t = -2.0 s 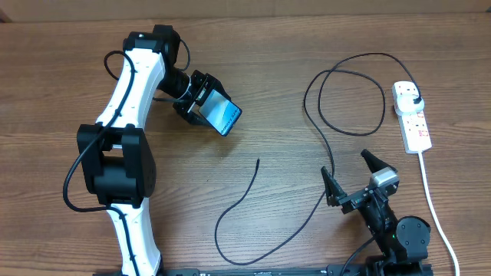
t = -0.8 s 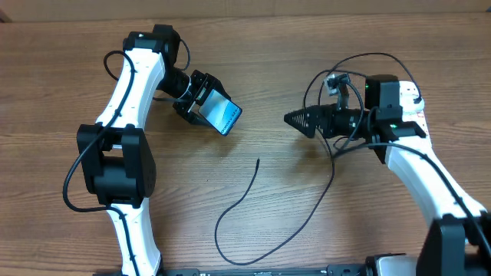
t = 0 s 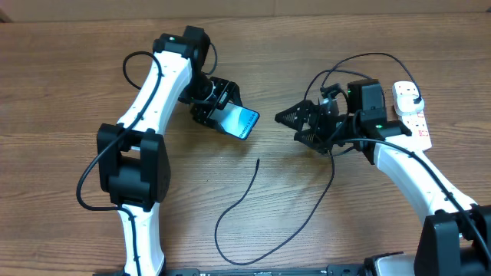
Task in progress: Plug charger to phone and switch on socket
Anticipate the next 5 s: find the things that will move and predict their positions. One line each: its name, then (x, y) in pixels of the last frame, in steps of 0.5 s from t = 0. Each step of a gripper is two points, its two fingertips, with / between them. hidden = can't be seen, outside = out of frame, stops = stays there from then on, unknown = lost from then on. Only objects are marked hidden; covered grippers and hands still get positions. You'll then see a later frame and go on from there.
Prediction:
blue-screen smartphone: (233, 120) (248, 124) (258, 127) (264, 128) (267, 130) (270, 132) (271, 132) (272, 132) (277, 132) (286, 129) (284, 118)
robot's left gripper: (227, 130)/(241, 107) (244, 134)/(256, 111) (256, 138)/(267, 115) (262, 138)/(271, 115) (266, 141)/(276, 117) (269, 143)/(278, 119) (270, 143)/(280, 120) (270, 142)/(280, 119) (270, 146)/(283, 114) (251, 133)/(271, 101) (236, 121)/(256, 90)
robot's right gripper: (277, 119)/(294, 135) (270, 120)/(288, 135) (268, 124)/(289, 139) (274, 126)/(285, 136) (279, 129)/(285, 134) (281, 130)/(285, 133) (282, 130)/(283, 130) (283, 130)/(283, 130) (286, 130)/(286, 130) (303, 128)/(303, 128) (296, 116)/(296, 116)

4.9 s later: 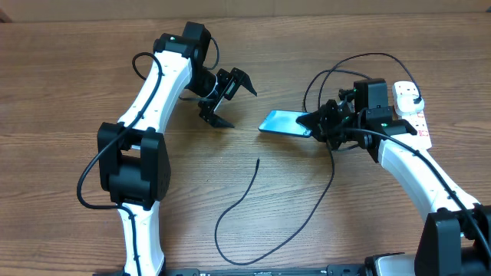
blue-screen smartphone: (287, 123) (278, 104) (275, 87) (268, 82) (268, 79) (272, 70) (269, 70) (265, 72) stops
robot's left gripper: (235, 125)/(255, 93) (227, 102)/(247, 67) (226, 91)/(243, 52) (237, 90)/(255, 51) (242, 90)/(260, 52) (243, 89)/(260, 50) (244, 87)/(261, 48) (244, 86)/(261, 50) (247, 80)/(257, 56) (248, 75)/(254, 61) (249, 72)/(253, 63)
robot's right gripper: (299, 121)/(299, 121) (291, 105)/(291, 105) (287, 89)/(287, 89) (279, 84)/(279, 84) (280, 83)/(280, 83) (283, 71)/(283, 71) (280, 73)/(280, 73) (274, 76)/(274, 76) stops

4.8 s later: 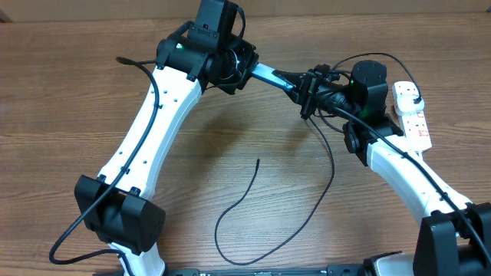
blue-screen smartphone: (265, 74) (265, 73) (264, 73) (263, 76) (252, 79) (224, 78) (200, 85) (190, 86) (184, 85) stops
robot's left gripper: (248, 73)/(254, 62) (251, 68)/(254, 62) (251, 68)/(253, 65) (252, 66)/(252, 65) (245, 66)/(245, 65) (206, 65)/(207, 64) (193, 73)/(193, 73) (183, 69)/(183, 69) stops
robot's right gripper: (274, 76)/(274, 76) (274, 76)/(274, 76) (274, 75)/(273, 80) (273, 75)/(270, 85) (278, 57)/(268, 98) (282, 70)/(280, 106) (278, 82)/(281, 111) (278, 84)/(300, 112) (262, 123)/(297, 139) (248, 151)/(283, 161) (248, 159)/(281, 168)

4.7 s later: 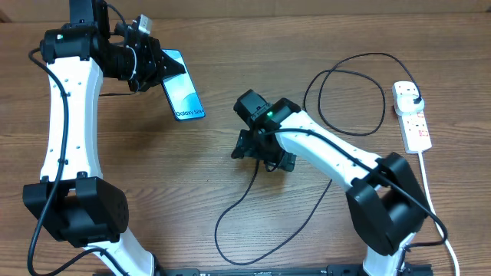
blue-screen smartphone: (181, 85) (181, 85) (181, 85) (180, 85) (180, 86) (180, 86) (180, 86) (180, 86) (181, 82) (182, 74) (171, 51)
black charger cable: (331, 153) (331, 153) (331, 153) (331, 153) (331, 153) (331, 153) (331, 153) (331, 152) (332, 150) (334, 146) (329, 138)
robot's left gripper: (182, 70)/(182, 70) (181, 69)/(181, 69) (181, 69)/(181, 69) (181, 69)/(181, 69) (181, 70)/(181, 70) (181, 70)/(182, 70) (181, 71)/(181, 70) (181, 71)/(182, 71) (181, 70)/(182, 69) (183, 56)/(184, 55) (172, 31)/(172, 30)
robot's right gripper: (246, 155)/(281, 165) (249, 159)/(280, 168) (241, 166)/(271, 172) (245, 167)/(270, 172) (248, 167)/(265, 171) (250, 167)/(261, 169) (252, 167)/(258, 169) (255, 168)/(255, 168) (260, 165)/(260, 165) (246, 139)/(246, 139) (219, 117)/(219, 117)

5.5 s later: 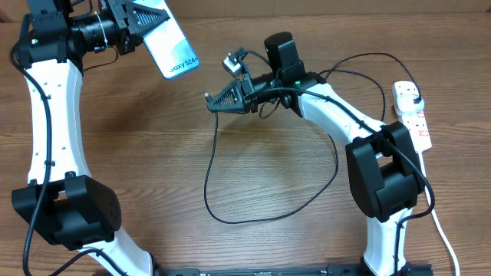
blue-screen smartphone: (165, 37) (166, 32) (164, 25) (163, 18) (175, 18) stops
black charger cable: (329, 136) (325, 133) (325, 132) (323, 131) (320, 130) stops
robot's left gripper: (166, 16)/(166, 15) (164, 11)/(164, 10) (161, 2)/(162, 2) outside outside stops
robot's right gripper: (210, 106)/(210, 106) (204, 86)/(204, 86) (203, 83)/(203, 83) (202, 77)/(202, 77) (202, 72)/(202, 72) (202, 70)/(202, 70) stops

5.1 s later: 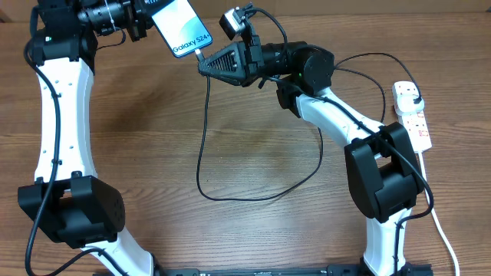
blue-screen smartphone: (176, 17) (176, 17) (180, 18) (180, 19) (180, 20) (180, 22) (182, 24) (178, 26) (166, 29) (167, 33) (167, 41)
robot's left gripper: outside outside outside outside outside outside outside (186, 2)/outside (169, 5)/(169, 5) (169, 9)/(169, 9) (171, 29)/(171, 29)
robot's right gripper: (202, 66)/(202, 66) (202, 66)/(202, 66) (202, 67)/(202, 67) (201, 68)/(201, 68) (200, 68)/(200, 68) (199, 71)/(199, 71) (199, 73)/(199, 73) (200, 65)/(198, 75) (209, 53)/(204, 72) (228, 43)/(229, 70) (235, 90)/(250, 117)

